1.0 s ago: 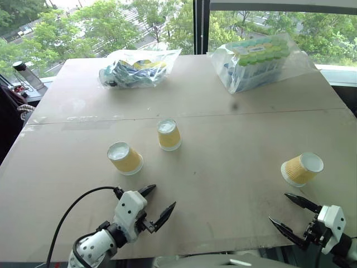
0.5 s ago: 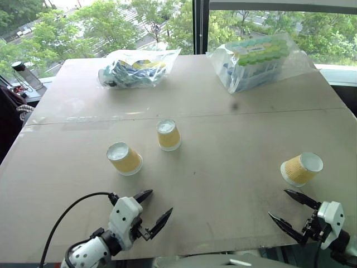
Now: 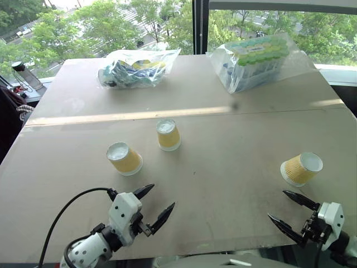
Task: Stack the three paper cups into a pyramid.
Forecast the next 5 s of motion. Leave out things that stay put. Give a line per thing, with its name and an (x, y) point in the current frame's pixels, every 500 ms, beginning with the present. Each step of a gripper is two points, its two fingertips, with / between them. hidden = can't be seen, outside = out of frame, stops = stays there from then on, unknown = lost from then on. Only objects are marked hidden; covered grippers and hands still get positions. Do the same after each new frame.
yellow paper cup: (302, 169) (302, 169) (302, 167) (301, 156) (300, 155) (300, 155) (278, 151) (227, 142) (199, 136) (195, 136) (191, 135)
left gripper: (155, 184)/(175, 202) (158, 179)/(178, 200) (185, 167)/(196, 201) (188, 166)/(195, 202) (188, 163)/(194, 198) (186, 155)/(195, 187) (173, 153)/(188, 178) (146, 155)/(169, 170) (128, 157)/(157, 166) (116, 159)/(148, 166) (104, 162)/(140, 165)
right gripper: (282, 190)/(267, 214) (268, 178)/(253, 202) (299, 179)/(276, 195) (318, 154)/(291, 161) (317, 143)/(291, 147) (315, 143)/(291, 145) (290, 138)/(269, 142) (235, 128)/(217, 137) (208, 125)/(193, 138) (214, 135)/(200, 151) (220, 144)/(208, 164)

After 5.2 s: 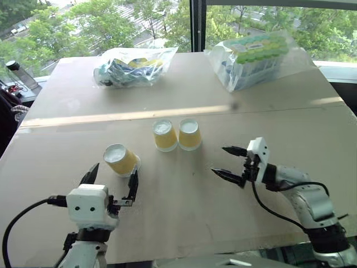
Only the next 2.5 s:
yellow paper cup: (123, 160) (122, 154) (120, 147) (139, 115) (176, 107) (179, 110)
left gripper: (99, 162)/(136, 165) (94, 152)/(128, 150) (100, 143)/(129, 140) (125, 108)/(149, 108) (167, 96)/(186, 103) (169, 99)/(188, 106)
right gripper: (222, 147)/(211, 169) (234, 148)/(225, 173) (239, 144)/(230, 173) (248, 136)/(237, 165) (253, 131)/(239, 157) (257, 125)/(242, 152)

